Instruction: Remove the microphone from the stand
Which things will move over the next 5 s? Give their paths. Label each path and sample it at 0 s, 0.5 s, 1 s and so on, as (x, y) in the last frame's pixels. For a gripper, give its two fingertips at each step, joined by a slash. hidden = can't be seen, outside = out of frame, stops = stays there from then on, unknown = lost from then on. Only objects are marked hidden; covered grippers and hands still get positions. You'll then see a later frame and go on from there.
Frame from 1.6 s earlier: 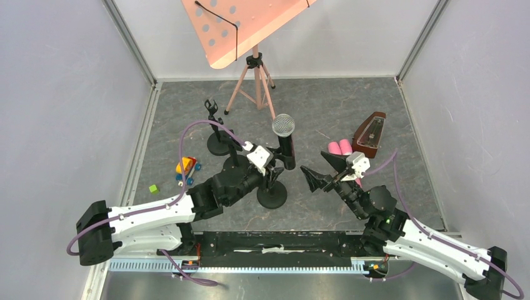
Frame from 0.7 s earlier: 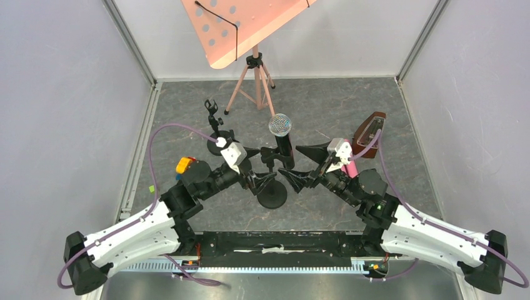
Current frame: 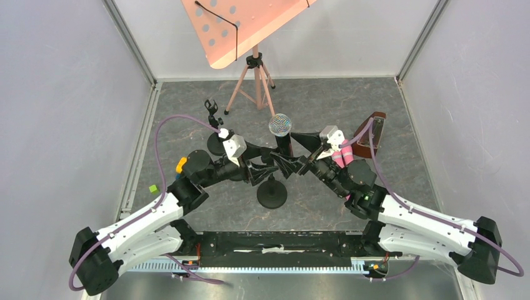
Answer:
black microphone with silver head: (283, 141) (283, 141) (283, 140) (285, 140) (286, 143) (285, 145) (285, 146) (284, 147) (284, 150) (284, 152) (283, 158)
robot's left gripper: (270, 150)/(278, 166) (273, 153)/(277, 162) (274, 157)/(277, 164) (275, 158)/(277, 163) (276, 161)/(278, 166) (275, 163)/(278, 168) (275, 164)/(278, 168) (275, 165)/(278, 170) (275, 168)/(278, 172) (275, 170)/(278, 174) (272, 174)/(277, 182)
robot's right gripper: (271, 152)/(290, 134) (266, 141)/(287, 127) (266, 141)/(287, 128) (267, 143)/(287, 129) (268, 146)/(288, 133) (267, 150)/(286, 135) (266, 151)/(285, 136) (265, 153)/(284, 138) (266, 155)/(285, 140) (267, 158)/(285, 142) (267, 162)/(284, 146)

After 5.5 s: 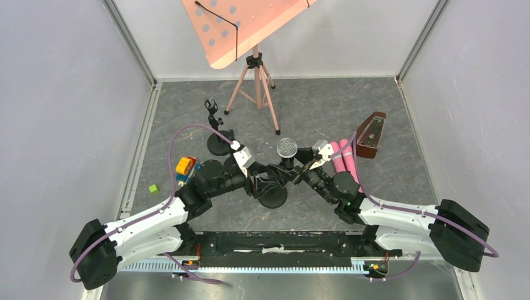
black microphone with silver head: (287, 161) (287, 161) (287, 161) (287, 162) (287, 160) (287, 158) (287, 158) (287, 158) (290, 159) (296, 162) (301, 167)
robot's left gripper: (270, 169)/(278, 182) (272, 168)/(277, 176) (272, 168)/(277, 176) (272, 168)/(277, 176) (273, 167)/(277, 176) (272, 163)/(280, 176) (273, 165)/(278, 174) (272, 165)/(277, 175) (271, 165)/(276, 174) (269, 163)/(279, 181) (261, 156)/(274, 178)
robot's right gripper: (269, 165)/(285, 149) (268, 165)/(284, 151) (269, 165)/(285, 151) (272, 164)/(287, 152) (275, 151)/(283, 145) (273, 151)/(281, 145) (273, 151)/(280, 145) (273, 151)/(280, 145) (283, 149)/(291, 145) (283, 150)/(291, 146) (291, 156)/(300, 153)

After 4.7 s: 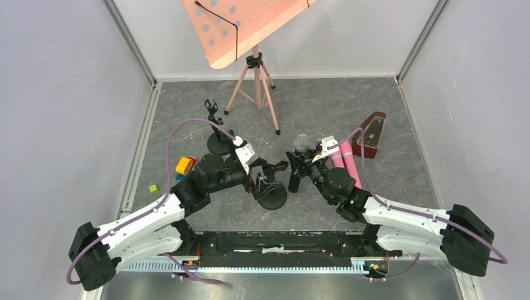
black microphone with silver head: (298, 162) (303, 169) (312, 178) (318, 182) (321, 184) (324, 184) (329, 183) (330, 183) (327, 183) (324, 182) (321, 183)
robot's left gripper: (267, 162)/(279, 183) (254, 153)/(268, 174) (254, 154)/(269, 174) (253, 153)/(268, 173) (252, 154)/(267, 174) (252, 154)/(268, 174) (253, 157)/(267, 177) (257, 171)/(267, 194) (263, 185)/(273, 204) (272, 193)/(286, 211) (276, 196)/(292, 211)
robot's right gripper: (288, 151)/(296, 148) (293, 156)/(302, 153) (301, 165)/(308, 162) (307, 168)/(315, 166) (311, 170)/(322, 167) (314, 171)/(323, 168) (321, 168)/(333, 165) (313, 163)/(329, 158) (312, 162)/(329, 156) (313, 155)/(331, 150) (313, 160)/(332, 156)

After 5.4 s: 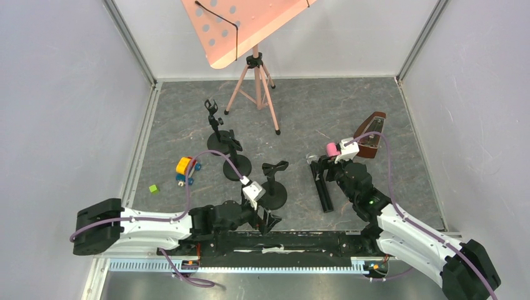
black microphone with silver head: (320, 183) (323, 182) (322, 182) (321, 183) (320, 184) (310, 186) (309, 187) (314, 183) (328, 180) stops
black round-base microphone stand: (272, 187) (275, 186) (282, 180) (286, 177) stops
robot's left gripper: (266, 201)/(281, 217) (262, 202)/(279, 215) (270, 194)/(290, 202) (270, 178)/(290, 181) (271, 182)/(289, 187) (265, 179)/(283, 189) (253, 178)/(269, 192) (245, 171)/(262, 186) (218, 150)/(242, 162) (191, 129)/(220, 135) (162, 121)/(190, 118)
robot's right gripper: (313, 161)/(331, 157) (313, 161)/(331, 157) (315, 161)/(333, 157) (313, 161)/(331, 157) (304, 172)/(317, 168) (310, 161)/(327, 155) (297, 180)/(309, 172) (308, 174)/(323, 168) (323, 153)/(342, 149) (335, 140)/(357, 138) (344, 118)/(370, 117)

